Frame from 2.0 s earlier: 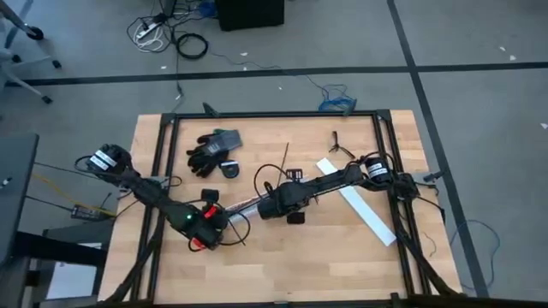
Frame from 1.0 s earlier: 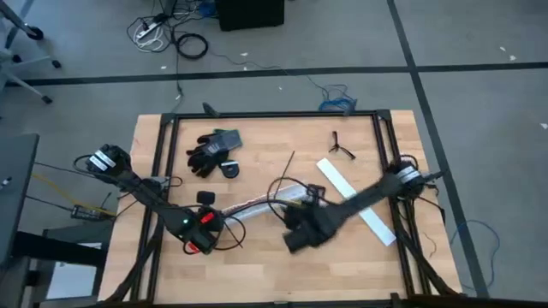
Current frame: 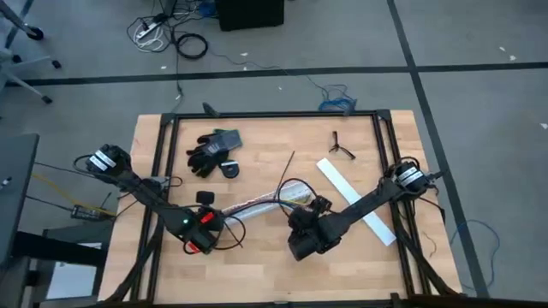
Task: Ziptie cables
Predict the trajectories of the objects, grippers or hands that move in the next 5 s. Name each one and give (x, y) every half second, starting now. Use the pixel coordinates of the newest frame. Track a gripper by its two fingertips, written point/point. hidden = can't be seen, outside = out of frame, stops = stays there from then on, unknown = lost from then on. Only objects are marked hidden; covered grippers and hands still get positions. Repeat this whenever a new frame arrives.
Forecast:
gray slotted cable duct: (258, 206) (258, 206) (257, 208) (255, 211) (254, 214) (253, 216) (253, 216) (253, 216) (253, 219) stops
bundle of colored wires: (256, 206) (256, 206) (256, 210) (255, 212) (254, 214) (254, 216) (254, 216) (254, 216) (255, 218) stops
black zip tie: (233, 231) (233, 231) (230, 234) (227, 239) (223, 242) stops
right gripper: (296, 204)/(289, 213) (292, 201)/(288, 209) (285, 198)/(283, 207) (280, 195)/(280, 208) (278, 196)/(280, 210) (279, 197)/(282, 210) (279, 198)/(282, 211) (279, 198)/(281, 211) (280, 201)/(282, 214) (279, 203)/(281, 215) (277, 205)/(278, 217)

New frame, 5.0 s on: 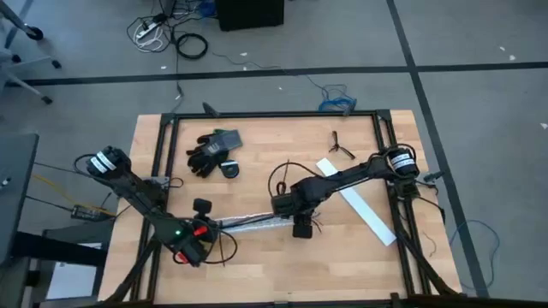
left gripper: (211, 227)/(213, 231) (211, 227)/(213, 231) (211, 227)/(213, 231) (211, 227)/(213, 231) (211, 226)/(214, 232) (210, 223)/(214, 235) (205, 221)/(211, 239) (194, 224)/(202, 241) (208, 224)/(214, 238) (221, 206)/(227, 218) (242, 204)/(245, 217)
right gripper: (277, 205)/(278, 217) (274, 206)/(275, 218) (271, 207)/(272, 218) (269, 207)/(270, 219) (271, 206)/(272, 218) (275, 205)/(276, 218) (279, 204)/(280, 218) (283, 207)/(284, 219) (262, 213)/(264, 218) (270, 208)/(272, 214) (281, 206)/(283, 214)

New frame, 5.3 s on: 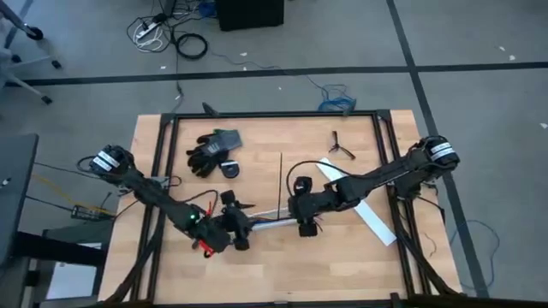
long black zip tie: (280, 187) (280, 187) (280, 187) (280, 187) (279, 187) (280, 192) (280, 198) stops
left gripper: (255, 205)/(257, 221) (262, 199)/(263, 213) (271, 203)/(271, 216) (276, 205)/(277, 219) (277, 205)/(277, 219) (277, 205)/(277, 219) (276, 204)/(277, 217) (276, 205)/(278, 215) stops
right gripper: (287, 206)/(288, 214) (284, 196)/(282, 207) (283, 195)/(281, 205) (280, 195)/(279, 205) (278, 196)/(277, 206) (277, 199)/(277, 205) (278, 203)/(278, 206) stops

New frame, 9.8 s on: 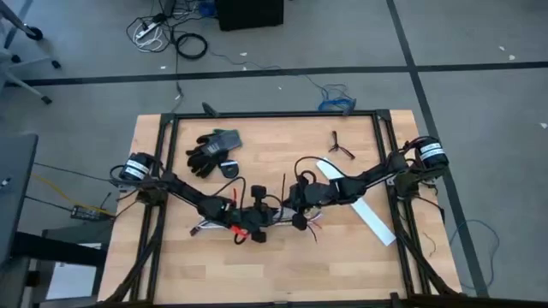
gray slotted cable duct: (255, 218) (255, 218) (254, 218) (254, 218) (254, 218) (257, 216) (260, 214) (262, 213) (263, 216) (263, 223) (264, 229)
bundle of colored wires: (256, 221) (256, 221) (256, 221) (256, 221) (255, 221) (258, 219) (259, 217) (261, 215) (262, 218) (262, 225) (261, 232)
long black zip tie: (283, 202) (283, 203) (283, 204) (284, 205) (284, 206) (286, 207) (288, 201) (292, 191) (293, 189) (290, 192) (288, 195)
left gripper: (280, 210)/(280, 212) (280, 209)/(280, 211) (280, 208)/(280, 211) (281, 209)/(281, 212) (281, 210)/(281, 213) (284, 213)/(284, 215) (285, 214)/(285, 216) (286, 211)/(286, 214) (286, 213)/(286, 216) (285, 219)/(285, 221) (283, 224)/(283, 227)
right gripper: (281, 203)/(281, 205) (281, 204)/(281, 207) (281, 205)/(281, 208) (282, 206)/(282, 208) (282, 206)/(282, 209) (285, 207)/(285, 210) (286, 202)/(286, 204) (288, 193)/(288, 195) stops

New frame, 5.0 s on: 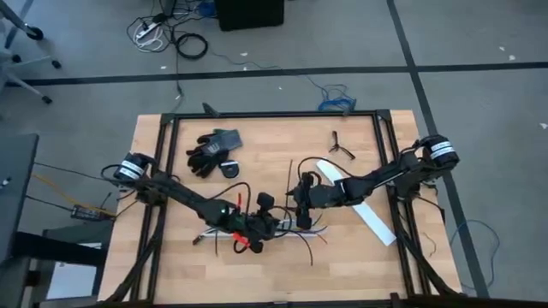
gray slotted cable duct: (264, 229) (264, 229) (254, 236) (257, 229) (260, 221) (261, 216) stops
bundle of colored wires: (261, 232) (261, 232) (253, 239) (256, 230) (259, 222) (261, 217) stops
long black zip tie: (288, 195) (287, 195) (281, 216) (285, 205) (289, 195) (292, 189) stops
black zip tie: (216, 240) (215, 241) (205, 244) (214, 234) (222, 225) (227, 219) stops
left gripper: (283, 224)/(283, 227) (283, 224)/(283, 227) (276, 231)/(276, 234) (280, 221)/(280, 227) (285, 211)/(284, 220) (285, 203)/(282, 216) (263, 195)/(261, 212) (233, 193)/(235, 206) (224, 201)/(226, 212) (216, 208)/(217, 218) (211, 213)/(211, 222)
right gripper: (285, 193)/(285, 196) (284, 193)/(283, 209) (275, 201)/(277, 214) (286, 198)/(287, 211) (298, 195)/(296, 209) (304, 194)/(301, 207) (292, 196)/(291, 209) (269, 199)/(269, 212) (251, 200)/(251, 213) (233, 201)/(234, 213) (223, 201)/(223, 214)

